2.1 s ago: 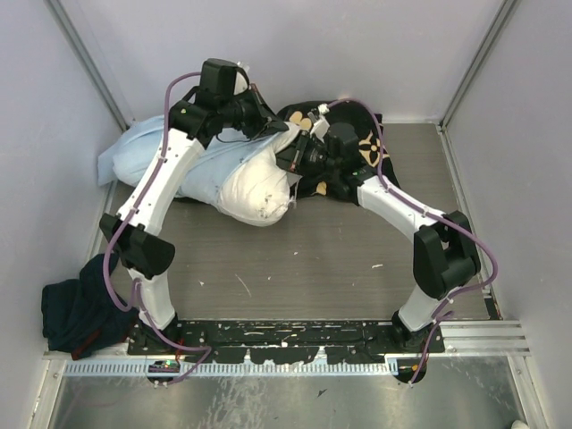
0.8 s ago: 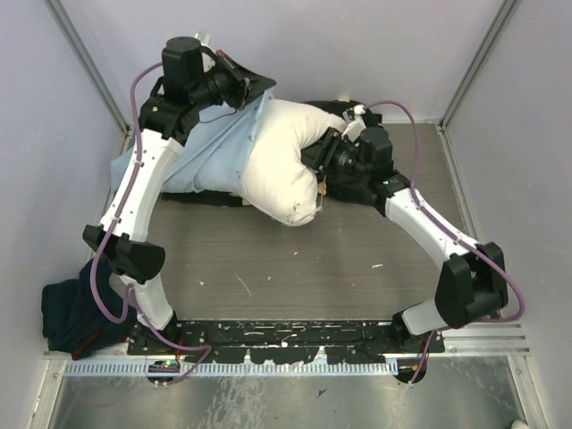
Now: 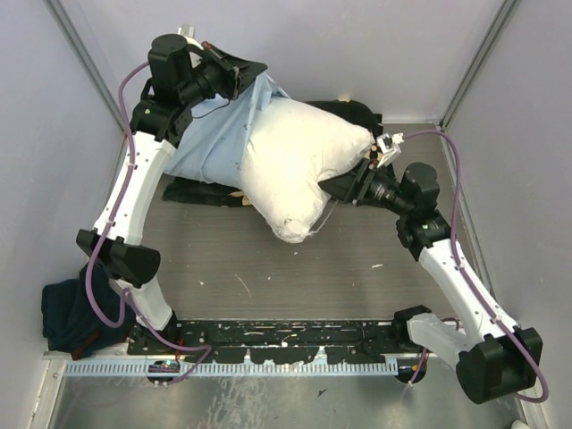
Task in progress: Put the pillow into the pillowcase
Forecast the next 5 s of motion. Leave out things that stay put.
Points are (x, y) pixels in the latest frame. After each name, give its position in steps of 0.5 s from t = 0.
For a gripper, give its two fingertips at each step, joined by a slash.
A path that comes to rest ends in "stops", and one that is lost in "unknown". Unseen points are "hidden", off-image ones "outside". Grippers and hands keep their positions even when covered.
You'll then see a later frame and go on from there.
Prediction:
white pillow: (270, 157) (276, 152) (273, 148) (271, 145) (270, 144) (261, 136) (250, 126) (247, 121) (246, 122) (246, 129) (245, 129)
light blue pillowcase: (207, 141) (207, 143) (205, 141) (204, 141) (202, 143) (194, 143) (185, 144) (183, 145) (182, 147) (181, 153) (181, 154)
robot's left gripper: (265, 66)/(265, 66) (261, 65)/(261, 65) (248, 59)/(248, 59) (244, 56)/(244, 56) (244, 58)/(244, 58) (240, 57)/(240, 57) (239, 58)/(239, 58) (239, 57)/(239, 57) (237, 56)/(237, 56) (224, 58)/(224, 58) (221, 55)/(221, 55)
robot's right gripper: (319, 183)/(329, 183) (335, 200)/(347, 195) (347, 226)/(361, 231) (331, 219)/(341, 228) (292, 178)/(298, 185) (266, 148)/(271, 153) (253, 147)/(257, 149) (250, 142)/(256, 145) (255, 148)/(255, 148) (293, 142)/(293, 142) (279, 151)/(289, 154)

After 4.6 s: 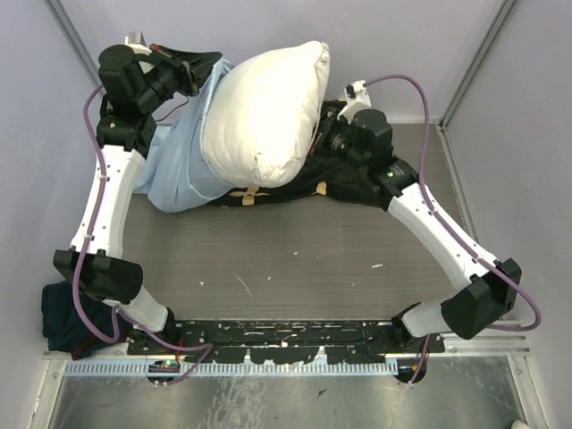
white pillow: (245, 128) (246, 129) (242, 132) (243, 134) (260, 110) (259, 86) (248, 77) (246, 72) (256, 74) (263, 87) (256, 82)
light blue pillowcase: (181, 154) (181, 154) (179, 150) (179, 149) (196, 162) (272, 142) (247, 128) (241, 124) (268, 131) (278, 142) (239, 140)
robot's left gripper: (221, 54)/(221, 54) (221, 55)/(221, 55) (222, 56)/(222, 56) (221, 56)/(221, 56) (209, 42)/(209, 42) (193, 15)/(193, 15) outside outside outside outside outside
robot's right gripper: (294, 135)/(295, 135) (275, 155)/(288, 159) (258, 155)/(269, 160) (262, 160)/(262, 160) (300, 126)/(300, 126) (316, 45)/(316, 45) (317, 49)/(317, 49) (317, 36)/(317, 36) (328, 34)/(328, 34) (329, 34)/(329, 34) (306, 68)/(306, 68)

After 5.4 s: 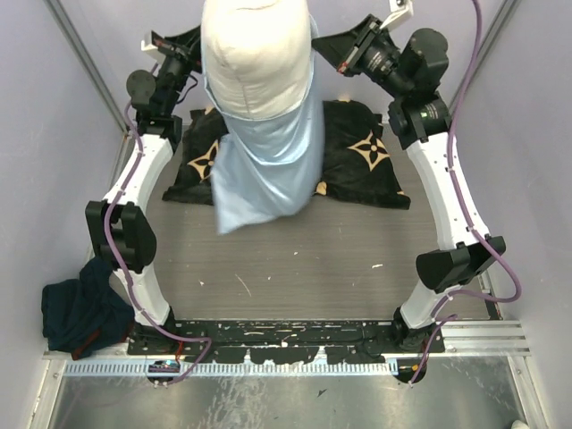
white pillow: (261, 82) (277, 88) (258, 85) (251, 89) (255, 91) (251, 100) (284, 112) (278, 115) (272, 118) (266, 118) (274, 126)
light blue pillowcase: (265, 143) (288, 147) (255, 134) (245, 130) (247, 130) (251, 134) (290, 136) (282, 134) (274, 131) (265, 128) (274, 133)
robot's left gripper: (213, 20)/(213, 20) outside outside (208, 28)/(208, 28) outside outside outside outside outside outside outside
robot's right gripper: (314, 40)/(314, 40) (315, 54)/(315, 54) (315, 42)/(315, 42) (318, 36)/(318, 36) (318, 49)/(318, 49) (330, 20)/(330, 20) (345, 25)/(345, 25) (328, 51)/(328, 51) (339, 15)/(339, 15) (339, 35)/(339, 35) (331, 32)/(331, 32)

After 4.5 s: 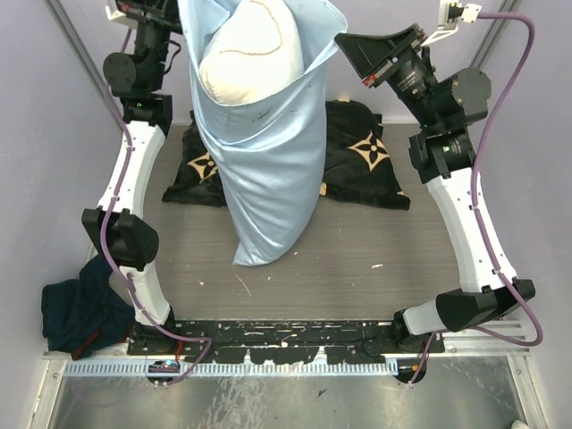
white pillow: (265, 118) (274, 127) (283, 135) (249, 105) (260, 111) (300, 131) (286, 148) (270, 165) (239, 176) (208, 185) (222, 197)
light blue pillowcase: (265, 128) (274, 133) (283, 139) (247, 117) (256, 127) (292, 139) (281, 152) (268, 165) (237, 175) (202, 187) (219, 197)
robot's left gripper: outside outside (186, 1)/(186, 1) outside outside (270, 7)/(270, 7) (318, 51)/(318, 51) (323, 75)/(323, 75) (319, 77)/(319, 77) (307, 119)/(307, 119) (307, 123)/(307, 123)
robot's right gripper: (340, 34)/(340, 34) (330, 34)/(330, 34) (358, 16)/(359, 16) (336, 26)/(336, 26) (329, 76)/(329, 76) (368, 98)/(368, 98) (357, 149)/(357, 149) (306, 185)/(306, 185) (255, 169)/(255, 170) (269, 208)/(269, 208) (332, 191)/(333, 191)

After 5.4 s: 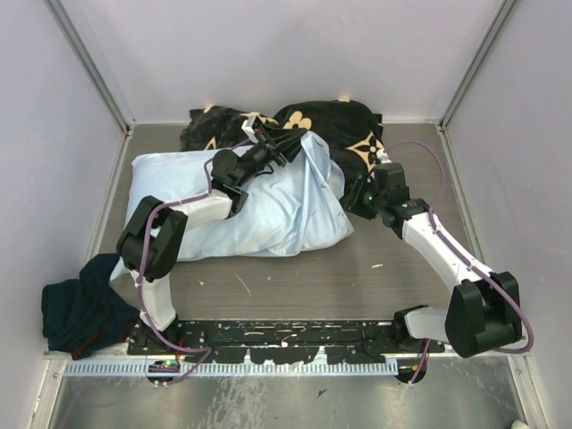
white pillow: (234, 204) (236, 206) (236, 208) (235, 208) (235, 208) (238, 209) (241, 210) (244, 210) (249, 211) stops
light blue pillowcase: (232, 204) (234, 206) (234, 208) (234, 208) (234, 208) (237, 209) (241, 210) (244, 211) (249, 212) stops
robot's left gripper: (308, 132)/(304, 127) (295, 144)/(288, 134) (292, 151)/(290, 147) (290, 151)/(288, 147) (289, 150)/(287, 146) (289, 150)/(287, 146) (282, 152)/(279, 143) (270, 162)/(273, 154) (270, 176)/(273, 168) (269, 174)/(272, 167) (245, 201)/(249, 196)
robot's right gripper: (338, 203)/(348, 207) (344, 210)/(359, 216) (329, 184)/(339, 191) (320, 169)/(325, 176) (313, 175)/(318, 183) (311, 176)/(312, 176) (335, 176)/(335, 176) (358, 197)/(358, 197) (375, 236)/(375, 236) (376, 226)/(380, 229) (351, 222)/(363, 230)

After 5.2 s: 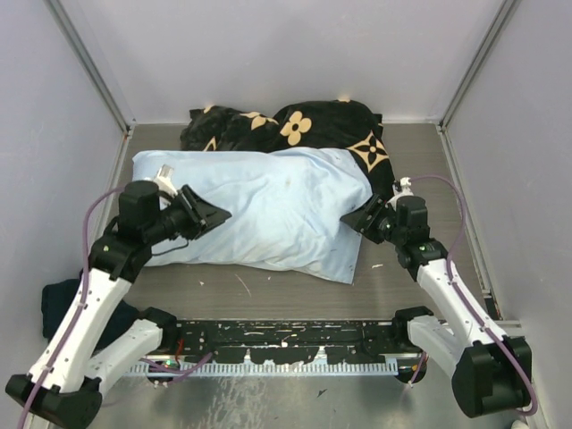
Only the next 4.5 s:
white pillow: (249, 211) (241, 211) (220, 207) (225, 206) (227, 206) (227, 206) (226, 206) stops
light blue pillowcase: (249, 212) (241, 212) (218, 208) (222, 207) (223, 206) (223, 206) (222, 206) stops
robot's left gripper: (224, 220)/(230, 213) (218, 260)/(224, 251) (183, 244)/(188, 233) (170, 222)/(175, 210) (175, 212)/(182, 199) (206, 206)/(216, 196) (224, 197)/(235, 188) (226, 197)/(238, 189) stops
robot's right gripper: (343, 218)/(354, 225) (324, 224)/(331, 228) (291, 236)/(292, 236) (284, 229)/(293, 229) (321, 240)/(330, 242) (322, 246)/(330, 250) (305, 222)/(309, 226) (303, 212)/(304, 214) (278, 218)/(282, 219) (287, 219)/(296, 220)

